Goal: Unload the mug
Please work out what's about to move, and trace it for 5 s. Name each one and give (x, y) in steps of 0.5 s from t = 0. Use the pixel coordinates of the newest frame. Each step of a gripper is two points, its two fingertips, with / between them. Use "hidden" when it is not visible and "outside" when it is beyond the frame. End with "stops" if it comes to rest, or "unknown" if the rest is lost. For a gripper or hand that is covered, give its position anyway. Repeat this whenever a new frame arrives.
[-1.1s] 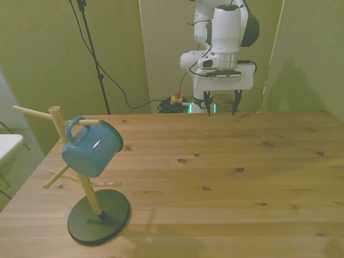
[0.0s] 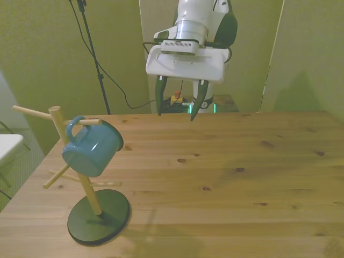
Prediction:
blue mug: (92, 148) (92, 148) (92, 148) (92, 148) (92, 148) (92, 148) (92, 147) (98, 142) (126, 135) (208, 142) (213, 130)
gripper: (168, 113)/(197, 117) (149, 117)/(180, 121) (119, 124)/(148, 131) (102, 136)/(129, 144) (91, 149)/(116, 160) (93, 151)/(115, 161) (99, 153)/(111, 158) (109, 150)/(111, 151) (135, 140)/(136, 140) (234, 152)/(234, 152) (229, 123)/(229, 123)

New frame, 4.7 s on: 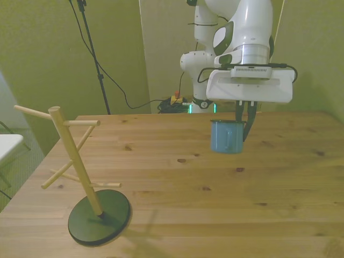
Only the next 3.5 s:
blue mug: (227, 137) (204, 126) (192, 153) (189, 157) (188, 159) stops
gripper: (243, 139)/(243, 139) (216, 129)/(216, 129) (205, 155)/(205, 155) (202, 159)/(202, 159) (201, 163)/(201, 163) (200, 163)/(200, 163) (199, 162)/(201, 163) (191, 143)/(205, 146)

